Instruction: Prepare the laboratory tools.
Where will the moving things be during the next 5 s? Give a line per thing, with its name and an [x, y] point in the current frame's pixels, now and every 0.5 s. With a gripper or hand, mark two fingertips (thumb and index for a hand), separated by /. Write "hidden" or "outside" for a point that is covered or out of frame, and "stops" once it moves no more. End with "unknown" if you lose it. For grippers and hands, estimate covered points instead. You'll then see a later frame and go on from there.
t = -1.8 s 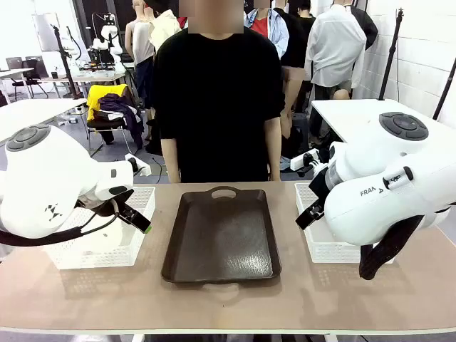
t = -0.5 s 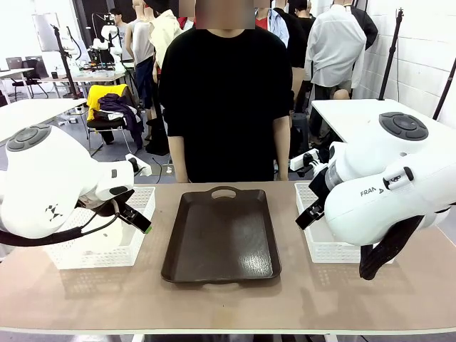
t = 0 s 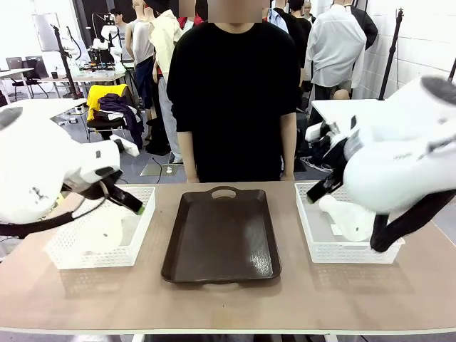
hand on the left: [199, 187]/[195, 197] [203, 187]/[199, 197] [207, 187]/[203, 197] [209, 187]/[205, 197] [211, 187]/[206, 197] [213, 187]/[208, 197] stops
hand on the right: [281, 183]/[286, 194] [283, 184]/[288, 195] [286, 184]/[290, 195] [288, 184]/[292, 195] [290, 184]/[296, 195] [303, 182]/[312, 188] [330, 153]/[337, 156] [319, 140]/[325, 139] [301, 152]/[316, 164] [297, 156]/[317, 179] [295, 152]/[315, 176]
robot's left gripper: [142, 212]/[118, 201] [125, 192]/[105, 187] [93, 181]/[80, 186] [71, 188]/[63, 205] [65, 183]/[63, 205] [65, 181]/[64, 203] [65, 181]/[63, 203] [52, 176]/[59, 202] stops
robot's right gripper: [335, 186]/[310, 201] [358, 155]/[338, 161] [371, 147]/[360, 147] [381, 176]/[368, 166] [384, 180]/[373, 163] [389, 180]/[379, 162] [390, 180]/[379, 163] [399, 187]/[395, 165] stops

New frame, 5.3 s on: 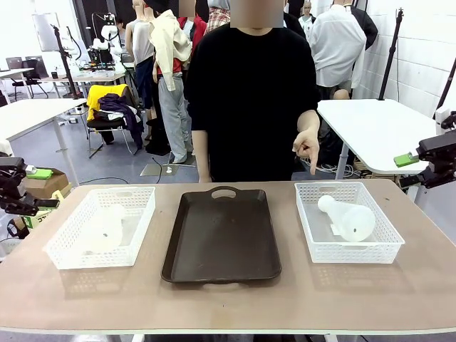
hand on the right: [294, 150]/[313, 174] [292, 149]/[310, 172] [292, 149]/[309, 172] [293, 150]/[310, 172] [293, 150]/[310, 172] [291, 149]/[306, 170] [281, 151]/[288, 159] [292, 177]/[298, 184] [291, 183]/[296, 194] stops
robot's right gripper: [400, 183]/[396, 162] [384, 155]/[366, 154] [353, 171]/[334, 183] [347, 193]/[325, 204] [346, 190]/[325, 201] [340, 195]/[320, 205] [336, 198]/[316, 208] [337, 204]/[317, 213] [337, 207]/[319, 215] [334, 211]/[323, 216] [336, 211]/[324, 216]

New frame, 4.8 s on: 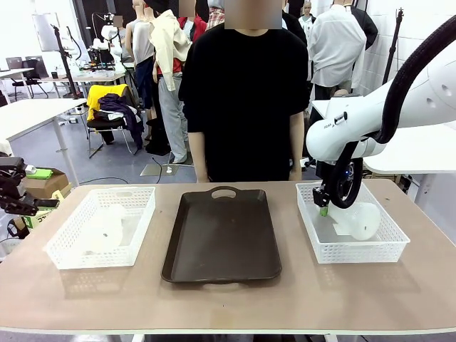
translucent white conical flask: [352, 217] [352, 217] [352, 217] [353, 214] [355, 212] [363, 188] [370, 181] [370, 182] [370, 182] [367, 178] [340, 157]
hand on the left: [209, 188]/[205, 198] [209, 188]/[205, 198] [209, 188]/[205, 198] [210, 187]/[206, 198] [210, 187]/[206, 197] [214, 184]/[209, 193] [221, 173]/[217, 180] [221, 151]/[219, 156] [222, 163]/[213, 175] [223, 167]/[210, 182] [217, 166]/[205, 179]
robot's right gripper: [336, 211]/[324, 216] [335, 211]/[323, 216] [335, 211]/[323, 216] [335, 211]/[323, 216] [338, 204]/[326, 208] [344, 180]/[331, 184] [350, 173]/[336, 178] [350, 174]/[336, 179] [350, 174]/[336, 179] [350, 174]/[336, 179] [327, 145]/[313, 152]

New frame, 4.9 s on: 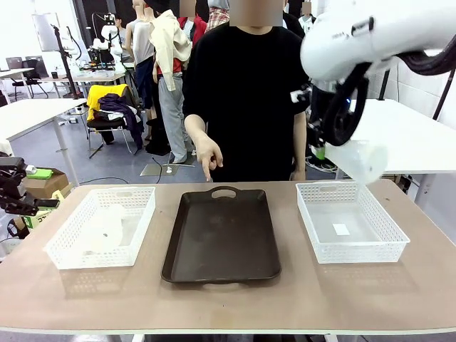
translucent white conical flask: [354, 159] [286, 149] [263, 161] [240, 174] [235, 177] stops
hand on the left: [221, 166]/[209, 181] [202, 167]/[188, 169] [186, 156]/[164, 141] [171, 146]/[140, 114] [164, 150]/[131, 116] [163, 155]/[131, 121] [160, 155]/[125, 138] [159, 155]/[120, 157] [161, 159]/[122, 167] [168, 168]/[144, 184] [166, 176]/[147, 191]
robot's right gripper: [335, 153]/[321, 159] [267, 146]/[255, 152] [223, 171]/[211, 178] [220, 174]/[208, 180] stops

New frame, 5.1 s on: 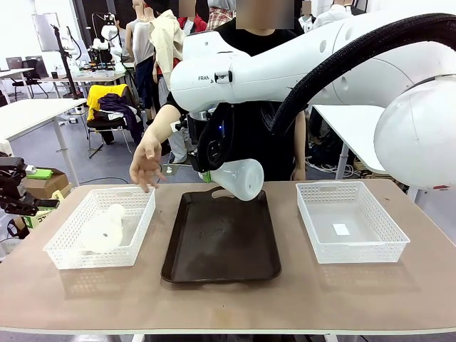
translucent white conical flask: [235, 177] [235, 173] [234, 170] [232, 166] [226, 163] [226, 166] [228, 179] [224, 179] [220, 180] [217, 186] [217, 194]
hand on the left: [165, 178]/[147, 192] [186, 172]/[180, 181] [204, 170]/[206, 176] [203, 181]/[197, 192] [196, 184]/[191, 195] [190, 186]/[186, 197] [186, 188]/[181, 198] stops
hand on the right: [292, 179]/[297, 190] [291, 180]/[296, 191] [289, 182]/[294, 192] [286, 182]/[291, 193] [279, 182]/[284, 193] [273, 184]/[278, 195] [269, 186]/[274, 196] stops
robot's right gripper: [219, 175]/[208, 182] [219, 173]/[207, 180] [222, 158]/[210, 163] [211, 148]/[201, 152] [208, 144]/[201, 146] [209, 144]/[202, 147] [211, 161]/[206, 165] [209, 155]/[205, 161] [209, 155]/[204, 162] [205, 164]/[200, 171] [208, 170]/[202, 176]

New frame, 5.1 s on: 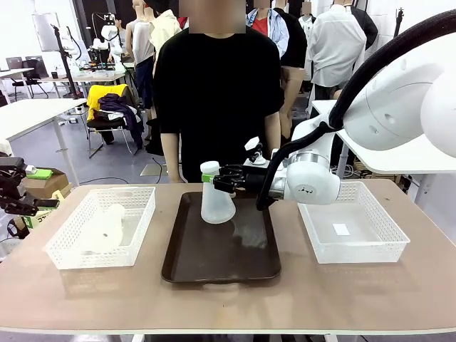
translucent white conical flask: [217, 194] [214, 197] [207, 206] [209, 207] stops
hand on the left: [182, 187]/[177, 199] [182, 188]/[177, 199] [182, 188]/[177, 199] [182, 187]/[177, 199] [182, 187]/[177, 199] [184, 187]/[179, 199] [187, 186]/[182, 198] [191, 185]/[186, 196] [196, 184]/[191, 195] [197, 184]/[192, 194] [195, 184]/[188, 194]
hand on the right: [267, 187]/[271, 197] [267, 187]/[271, 197] [268, 187]/[272, 197] [268, 187]/[272, 197] [268, 186]/[272, 197] [270, 186]/[274, 196] [273, 185]/[277, 196] [276, 184]/[281, 195] [281, 182]/[286, 193] [284, 181]/[289, 193] [287, 182]/[292, 193]
robot's right gripper: [208, 172]/[202, 178] [207, 172]/[202, 178] [213, 168]/[204, 179] [212, 172]/[203, 185] [214, 179]/[208, 191] [216, 177]/[210, 188] [216, 177]/[210, 189] [228, 175]/[222, 186] [282, 158]/[269, 167] [329, 158]/[310, 164] [336, 161]/[317, 164]

